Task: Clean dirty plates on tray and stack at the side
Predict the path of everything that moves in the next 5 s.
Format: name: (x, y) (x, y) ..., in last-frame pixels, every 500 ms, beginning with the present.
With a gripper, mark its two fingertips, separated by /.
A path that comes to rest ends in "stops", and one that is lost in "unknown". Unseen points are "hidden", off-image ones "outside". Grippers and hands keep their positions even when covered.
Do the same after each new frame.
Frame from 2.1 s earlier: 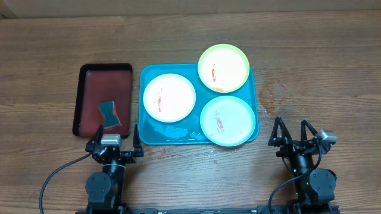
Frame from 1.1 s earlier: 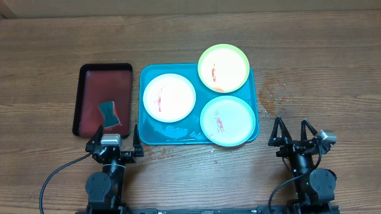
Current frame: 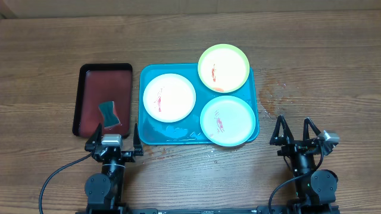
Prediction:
robot's left gripper: (102, 124)/(135, 124) (88, 117)/(126, 117) (83, 91)/(123, 91) (106, 82)/(133, 80) (72, 99)/(95, 87) (82, 108)/(97, 101) (82, 107)/(95, 101) (83, 106)/(94, 102) (100, 108)/(105, 107) (106, 113)/(112, 111) (110, 119)/(115, 118)
robot's right gripper: (280, 117)/(306, 119) (287, 102)/(319, 101) (275, 78)/(307, 80) (260, 66)/(288, 69) (215, 76)/(237, 78) (195, 89)/(206, 90) (194, 96)/(199, 96) (196, 96)/(196, 96) stops

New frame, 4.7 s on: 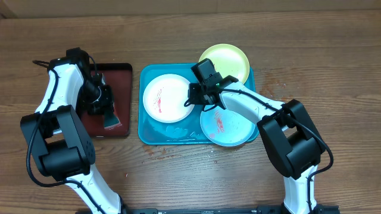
green and pink sponge: (110, 115) (111, 117) (110, 85) (154, 85) (165, 92) (166, 96) (164, 97) (162, 104) (164, 103) (162, 107) (169, 98)
robot's left gripper: (105, 114)/(113, 111) (112, 118)/(112, 118) (112, 81)/(112, 81) (154, 86)/(154, 86) (166, 106)/(167, 106) (161, 85)/(161, 85) (164, 104)/(164, 104) (156, 103)/(156, 103) (171, 101)/(172, 101) (157, 110)/(157, 110) (172, 95)/(172, 95)

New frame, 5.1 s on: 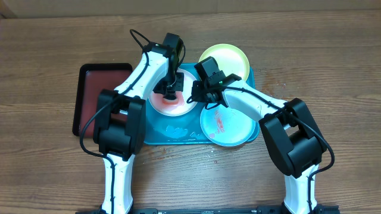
green and pink sponge: (171, 95) (163, 93) (155, 80) (148, 67) (140, 53) stops
white plate: (173, 93) (173, 93) (173, 92) (173, 92) (173, 91) (177, 78) (180, 78) (192, 78) (242, 64) (281, 82) (288, 90)
robot's left gripper: (170, 93)/(170, 93) (166, 92)/(166, 92) (176, 87)/(176, 87) (148, 47)/(148, 47) (139, 49)/(139, 49) (140, 50)/(141, 50) stops
robot's right gripper: (199, 94)/(199, 94) (198, 95)/(199, 95) (197, 96)/(198, 96) (200, 101)/(200, 101) (202, 87)/(202, 87) (203, 80)/(203, 80) (208, 74)/(208, 74) (215, 85)/(215, 85) (267, 72)/(267, 72) (309, 98)/(309, 98) (304, 107)/(312, 114)

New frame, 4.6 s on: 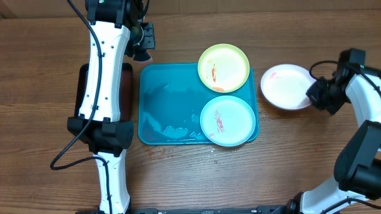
green and pink sponge: (142, 55) (142, 55) (142, 55) (142, 55) (142, 55) (142, 55) (142, 55) (145, 62) (150, 70) (163, 83) (164, 95)
white plate: (289, 87) (288, 91) (288, 95) stops
light blue plate: (227, 121) (227, 121) (227, 121) (227, 121) (222, 119) (203, 111) (183, 103) (180, 103) (178, 103) stops
robot's left gripper: (142, 51)/(142, 51) (142, 51)/(142, 51) (142, 51)/(142, 51) (142, 51)/(142, 51) (142, 51)/(142, 51) (142, 51)/(142, 51) (142, 51)/(142, 51) (143, 57)/(143, 57) (150, 65)/(151, 65) (163, 79)/(163, 79) (169, 94)/(169, 94)
robot's right gripper: (311, 103)/(311, 103) (302, 107)/(309, 114) (263, 102)/(272, 105) (250, 120)/(258, 122) (250, 124)/(250, 124) (215, 115)/(215, 115) (209, 110)/(210, 110) (206, 106)/(210, 107) (205, 104)/(205, 104) (203, 106)/(203, 106) (203, 106)/(203, 106)

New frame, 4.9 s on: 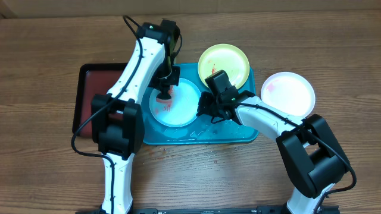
green and pink sponge: (165, 95) (162, 98) (159, 102) (155, 105) (180, 104) (157, 106) (173, 107) (164, 106) (172, 82) (162, 75) (152, 68)
light blue plate: (176, 102) (175, 103) (174, 105) (173, 106) (173, 105) (174, 105) (174, 105) (174, 105) (174, 106) (176, 109) (180, 110)
robot's left gripper: (166, 91)/(166, 91) (169, 104)/(170, 104) (178, 105)/(178, 105) (152, 105)/(152, 105) (181, 102)/(181, 102) (156, 104)/(156, 104) (176, 102)/(176, 102) (156, 110)/(156, 110) (175, 66)/(175, 66) (151, 60)/(151, 60) (151, 64)/(151, 64)
robot's right gripper: (203, 106)/(203, 106) (203, 107)/(203, 107) (203, 107)/(203, 107) (202, 106)/(202, 107) (202, 107)/(202, 107) (202, 107)/(202, 107) (202, 107)/(202, 107) (201, 106)/(201, 106) (200, 109)/(200, 109) (197, 111)/(200, 112) (209, 114)/(209, 114)

